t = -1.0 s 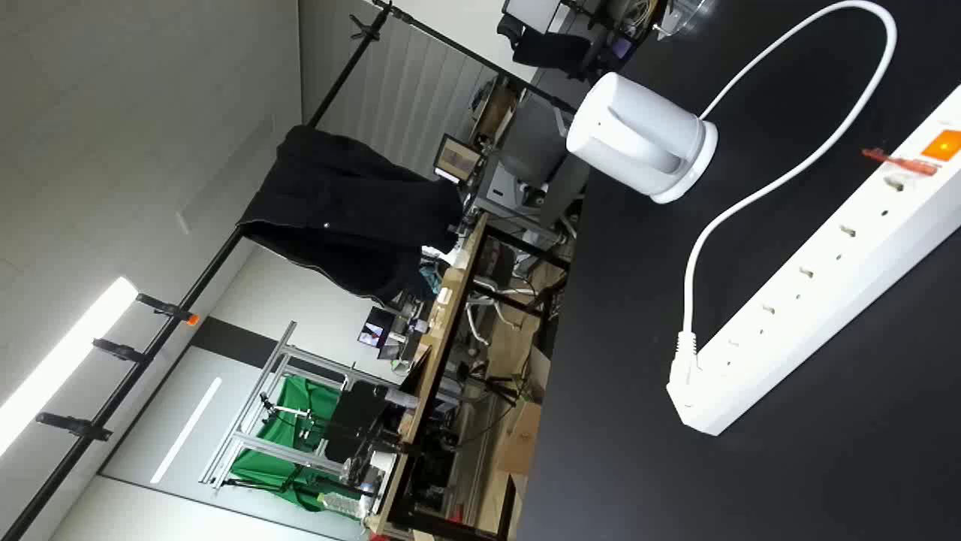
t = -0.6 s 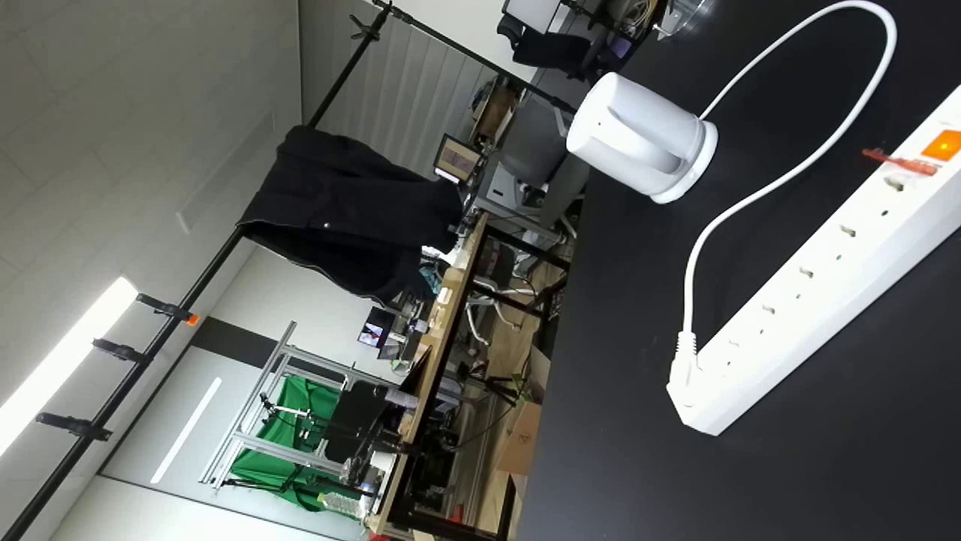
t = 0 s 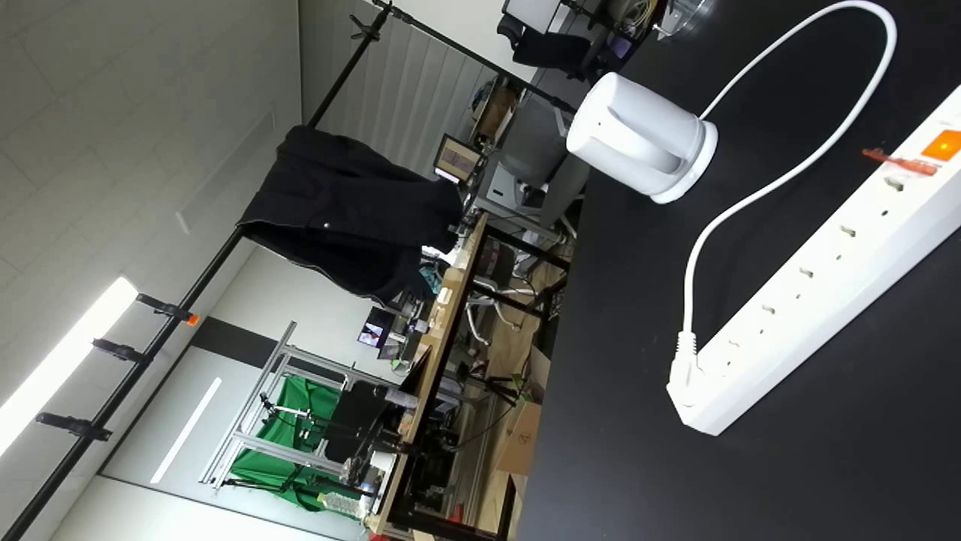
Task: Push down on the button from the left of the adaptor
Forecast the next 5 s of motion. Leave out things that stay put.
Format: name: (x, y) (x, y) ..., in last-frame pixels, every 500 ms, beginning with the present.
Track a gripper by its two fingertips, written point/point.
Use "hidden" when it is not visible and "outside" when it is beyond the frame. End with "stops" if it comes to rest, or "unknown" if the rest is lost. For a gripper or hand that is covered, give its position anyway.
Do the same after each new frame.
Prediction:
black robot gripper: outside outside outside outside outside outside (877, 26)/(886, 14) (876, 39)/(886, 26) (864, 68)/(874, 56) (867, 99)/(876, 87) (909, 122)/(917, 110)

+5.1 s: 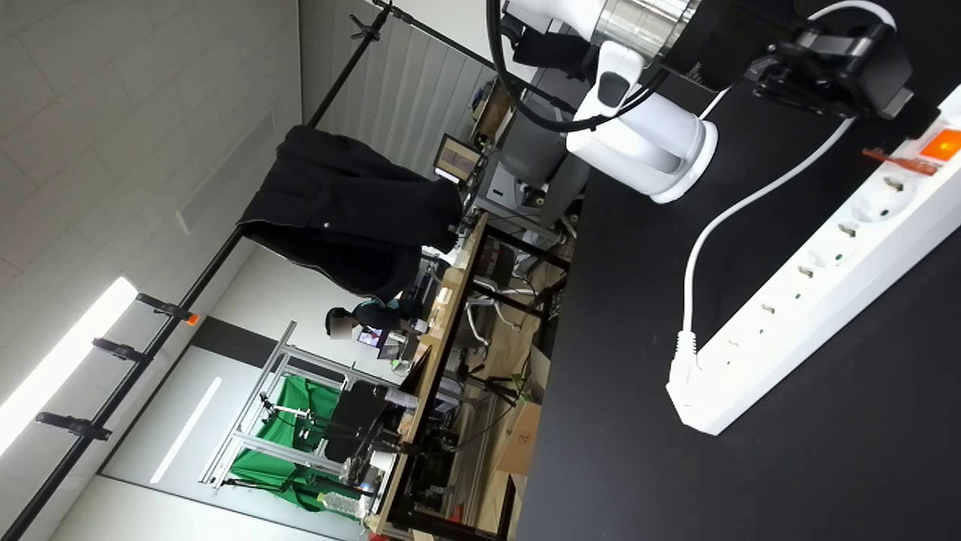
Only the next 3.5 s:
white power strip with orange switch: (835, 272) (835, 272) (828, 270) (821, 266) (816, 261) stops
black robot gripper: (920, 128)/(928, 116) (936, 154)/(943, 142) (927, 162)/(935, 150) (919, 164)/(925, 154) (914, 164)/(918, 155) (913, 166)/(917, 156) (901, 108)/(907, 97) (887, 34)/(893, 23)

